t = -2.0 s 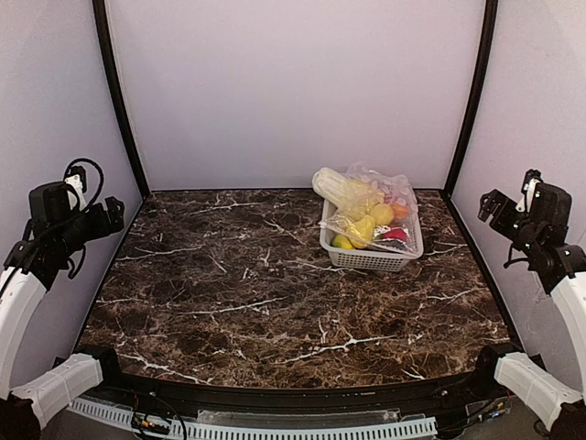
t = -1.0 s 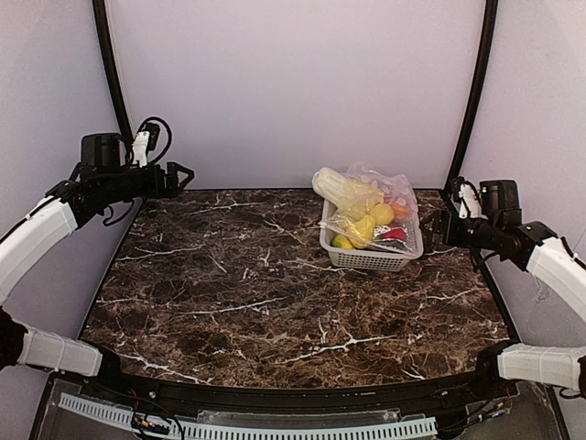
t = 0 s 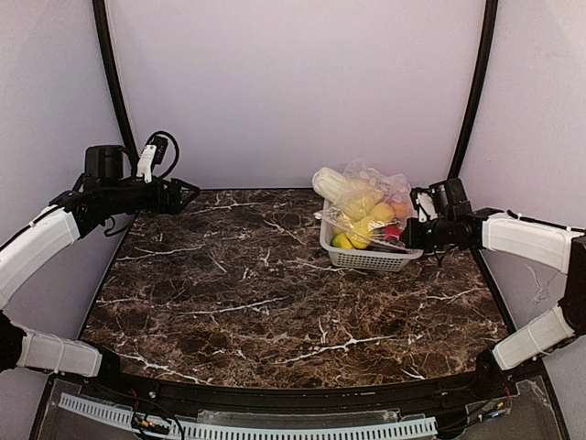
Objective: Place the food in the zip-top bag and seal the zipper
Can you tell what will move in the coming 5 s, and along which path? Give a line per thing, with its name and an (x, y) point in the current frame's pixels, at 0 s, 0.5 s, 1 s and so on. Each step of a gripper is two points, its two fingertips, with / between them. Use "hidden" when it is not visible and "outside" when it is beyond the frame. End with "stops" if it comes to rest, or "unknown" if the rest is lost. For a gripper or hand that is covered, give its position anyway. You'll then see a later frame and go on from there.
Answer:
clear zip-top bag: (370, 204) (366, 193) (353, 216) (346, 245) (342, 260) (343, 259) (344, 260) (344, 266) (335, 276) (313, 255) (322, 263)
left gripper: (199, 189)/(199, 192) (191, 186)/(191, 189) (179, 171)/(188, 185) (200, 183)/(211, 200) (239, 210)/(241, 221) (260, 222)/(259, 231) (262, 226)/(262, 230) (264, 225)/(264, 228) (263, 230)/(263, 232) (256, 217)/(256, 220) (265, 229)/(265, 233)
right gripper: (400, 238)/(402, 236) (392, 209)/(393, 206) (375, 193)/(376, 190) (364, 206)/(365, 203) (351, 227)/(351, 223) (356, 224)/(356, 220) (358, 225)/(358, 221) (359, 227)/(359, 223) (361, 227)/(361, 222) (379, 195)/(391, 184) (347, 212)/(357, 200)

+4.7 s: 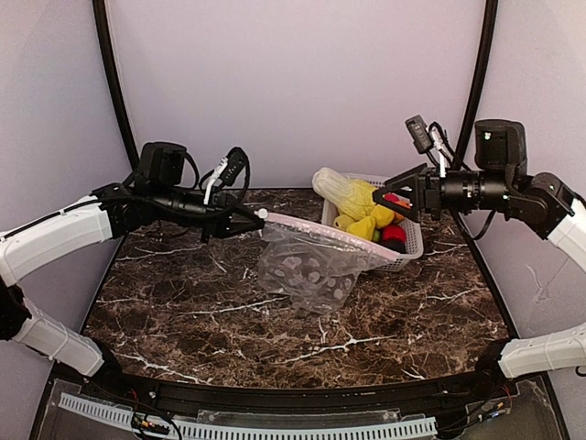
clear zip-top bag: (319, 258) (324, 267) stops
left gripper: (264, 222)/(264, 225) (267, 235)/(267, 239) (269, 247)/(269, 250) (267, 243)/(270, 252) (263, 238)/(271, 255) (262, 237)/(271, 254) (267, 242)/(271, 250) stops
right gripper: (373, 196)/(385, 183) (325, 226)/(333, 215) (285, 248)/(290, 241) (283, 247)/(286, 242) (283, 244)/(284, 241) (283, 241)/(284, 237) (282, 242)/(283, 238) (280, 244)/(284, 235) (274, 241)/(278, 232) (266, 237)/(269, 231) (266, 236)/(266, 233)

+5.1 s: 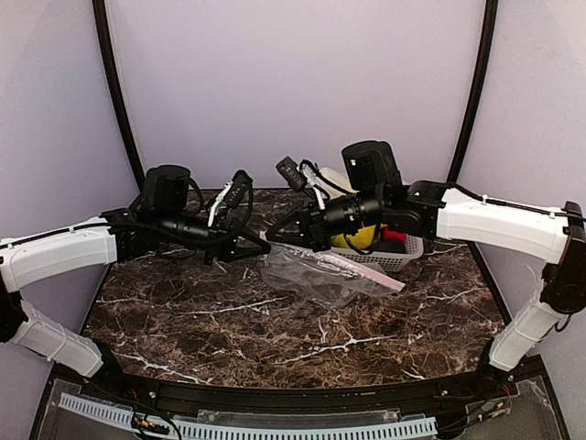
clear zip-top bag: (326, 269) (327, 272) (329, 274) (328, 274) (327, 274) (321, 270) (315, 264) (309, 261) (303, 257) (298, 254) (290, 249)
left gripper: (270, 246)/(270, 249) (272, 247)/(272, 251) (273, 246)/(273, 249) (271, 244)/(271, 248) (269, 241)/(269, 245) (265, 236)/(265, 239) (259, 230)/(259, 234) (255, 225)/(255, 229) (251, 221)/(251, 224) (247, 217)/(247, 220) (241, 212)/(241, 215)
right gripper: (266, 236)/(266, 233) (267, 238)/(267, 235) (269, 237)/(269, 234) (271, 237)/(271, 233) (272, 236)/(272, 233) (273, 235)/(273, 232) (274, 235)/(274, 231) (275, 234)/(276, 230) (277, 234)/(278, 230) stops

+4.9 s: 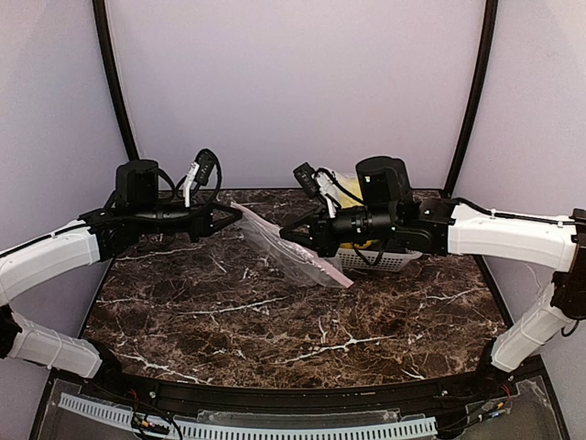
clear zip-top bag: (292, 250) (283, 245) (276, 242) (269, 239) (264, 238) (259, 236) (254, 235) (252, 235) (258, 233) (276, 246) (284, 253)
left gripper: (243, 213)/(243, 216) (235, 208)/(235, 211) (229, 204)/(229, 207) (224, 200)/(224, 204) (218, 197)/(218, 201) (213, 195)/(213, 199) (208, 193)/(208, 196) (206, 191)/(206, 195) (215, 195)/(215, 198) (231, 206)/(231, 210) (237, 211)/(237, 215)
right gripper: (279, 235)/(280, 231) (281, 236)/(282, 232) (283, 237)/(284, 233) (285, 237)/(286, 234) (288, 238)/(289, 235) (291, 240)/(292, 236) (295, 242)/(296, 238) (298, 243)/(298, 239) (304, 247)/(312, 235) (307, 244)/(322, 228) (300, 242)/(311, 230)

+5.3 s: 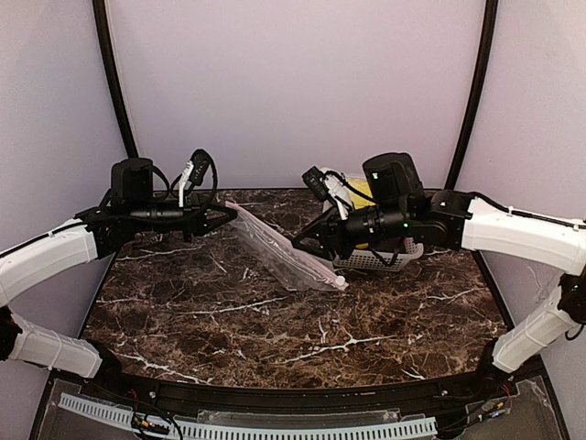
clear zip-top bag: (285, 252) (285, 251) (283, 250) (282, 239) (281, 236) (279, 237) (275, 235) (272, 238) (268, 243) (262, 239) (257, 232)
left gripper: (237, 212)/(237, 215) (237, 212)/(237, 215) (237, 211)/(237, 215) (219, 192)/(231, 202) (231, 196)/(241, 202) (250, 207)/(252, 212) (249, 218)/(251, 223) (248, 223)/(250, 227) (246, 231)/(246, 235) (229, 231)/(229, 235) (223, 220)/(223, 224)
right gripper: (292, 244)/(299, 234) (288, 244)/(294, 236) (283, 243)/(285, 240) (285, 230)/(286, 227) (278, 228)/(279, 225) (268, 232)/(270, 228) (263, 234)/(265, 231) (259, 239)/(261, 236) (256, 243)/(258, 239) (264, 236)/(266, 232) (276, 227)/(278, 223)

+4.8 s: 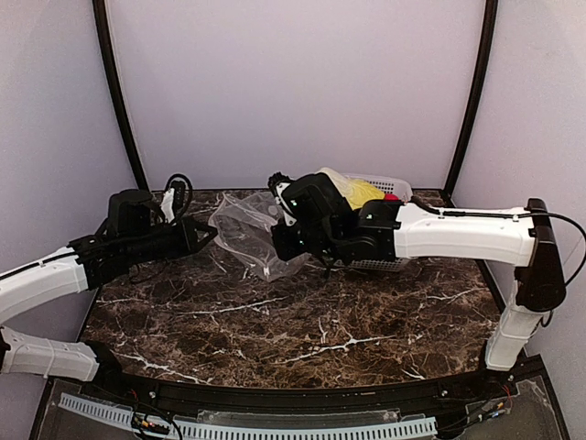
clear zip-top bag: (259, 234) (255, 229) (252, 238) (254, 237) (258, 236) (261, 235) (264, 235) (260, 228) (259, 225) (256, 221) (245, 214)
left gripper: (217, 229)/(217, 233) (230, 209)/(230, 213) (242, 221)/(242, 224) (245, 222)/(245, 225) (242, 224)/(242, 228) (233, 230)/(233, 234) (242, 233)/(243, 238) (231, 225)/(232, 229) (230, 219)/(231, 222) (233, 215)/(233, 219) (224, 210)/(224, 214)
right gripper: (271, 230)/(273, 226) (281, 223)/(283, 219) (261, 247)/(269, 233) (254, 236)/(259, 226) (261, 230)/(264, 225) (264, 230)/(266, 226) (262, 229)/(264, 226) (275, 224)/(277, 220) (282, 224)/(284, 220) (295, 223)/(300, 222) (321, 214)/(332, 221)

